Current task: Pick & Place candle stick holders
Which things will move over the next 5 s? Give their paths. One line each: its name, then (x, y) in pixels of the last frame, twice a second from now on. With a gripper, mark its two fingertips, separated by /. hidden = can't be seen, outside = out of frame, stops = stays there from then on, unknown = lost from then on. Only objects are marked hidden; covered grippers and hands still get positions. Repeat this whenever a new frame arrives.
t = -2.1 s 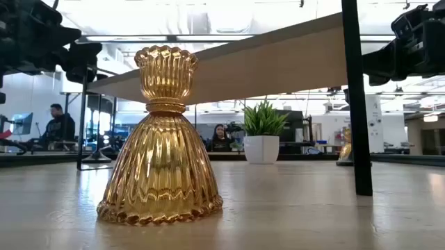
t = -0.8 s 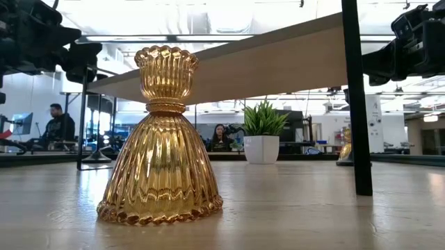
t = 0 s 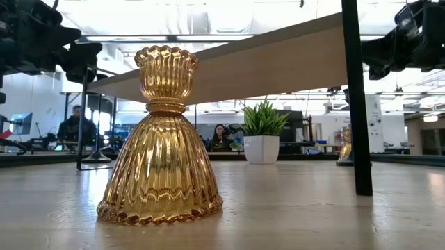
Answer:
right gripper: (336, 54)/(348, 44) outside outside outside (316, 14)/(330, 7) (323, 42)/(338, 37) (330, 73)/(346, 70) (336, 110)/(350, 109) (337, 123)/(347, 123) (342, 130)/(349, 130) (341, 128)/(347, 129)

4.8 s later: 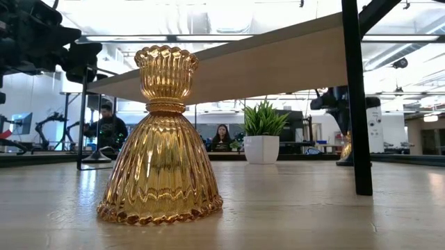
amber glass candlestick holder: (350, 144) (338, 124) (327, 104) (309, 70) (288, 26) (281, 18) (278, 18) (275, 18) (290, 33) (283, 30) (285, 34)
right gripper: (345, 137)/(351, 137) (335, 116)/(341, 116) (326, 95)/(331, 96) (311, 60)/(316, 61) (293, 16)/(297, 17) (285, 7)/(290, 8) (281, 6)/(285, 7) (276, 6)/(280, 6) (290, 18)/(295, 16) (283, 14)/(289, 12) (284, 16)/(294, 12)

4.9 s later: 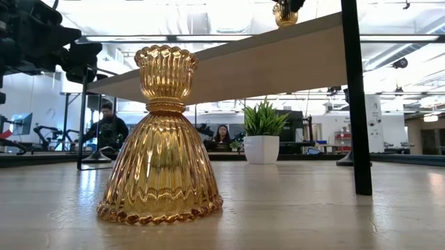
left gripper: (102, 47)/(81, 33) (102, 47)/(81, 33) (102, 47)/(81, 33) (102, 47)/(81, 33) (108, 52)/(91, 39) (111, 54)/(96, 41) (111, 53)/(96, 41) (111, 41)/(97, 25) (111, 29)/(98, 9) outside outside

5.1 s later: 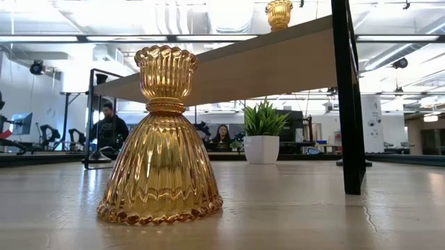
left gripper: outside outside (193, 35)/(199, 31) (191, 61)/(199, 57) (190, 87)/(199, 84) (189, 112)/(199, 110) (186, 121)/(198, 120) (184, 129)/(197, 129) (182, 133)/(197, 132) (183, 137)/(196, 137) (187, 138)/(193, 138)
right gripper: outside (327, 37)/(339, 36) (327, 51)/(338, 49) (327, 55)/(338, 54) (328, 59)/(338, 58) (328, 64)/(338, 62) stops

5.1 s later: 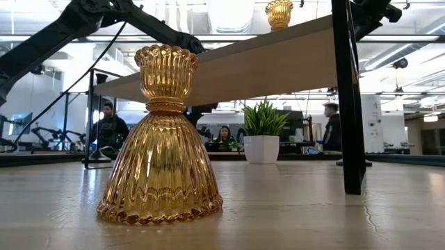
amber glass candlestick holder: hidden (200, 128) (203, 109) (206, 75) (209, 42) (205, 44) (208, 50) (209, 51) (210, 54) hidden hidden
left gripper: (188, 138)/(193, 138) (194, 125)/(199, 125) (198, 99)/(203, 99) (201, 65)/(205, 64) (204, 30)/(205, 28) (202, 35)/(203, 33) (207, 40)/(207, 40) (207, 41)/(207, 40) (211, 40)/(204, 39) (209, 24)/(212, 26) (208, 12)/(215, 16)

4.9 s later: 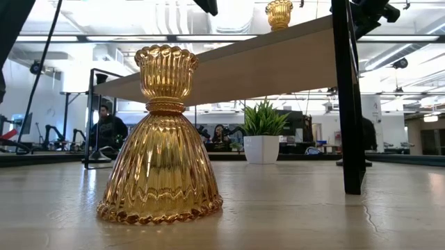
amber glass candlestick holder: hidden hidden hidden hidden hidden hidden hidden (207, 60) (201, 61) (197, 62) (197, 62)
right gripper: (328, 65)/(338, 64) (321, 51)/(330, 49) (292, 36)/(300, 33) (279, 44)/(286, 42) (262, 49)/(268, 47) (246, 54)/(252, 53) (234, 56)/(239, 55) (221, 58)/(226, 57) (211, 60)/(216, 58) (224, 55)/(229, 54) (249, 47)/(254, 45)

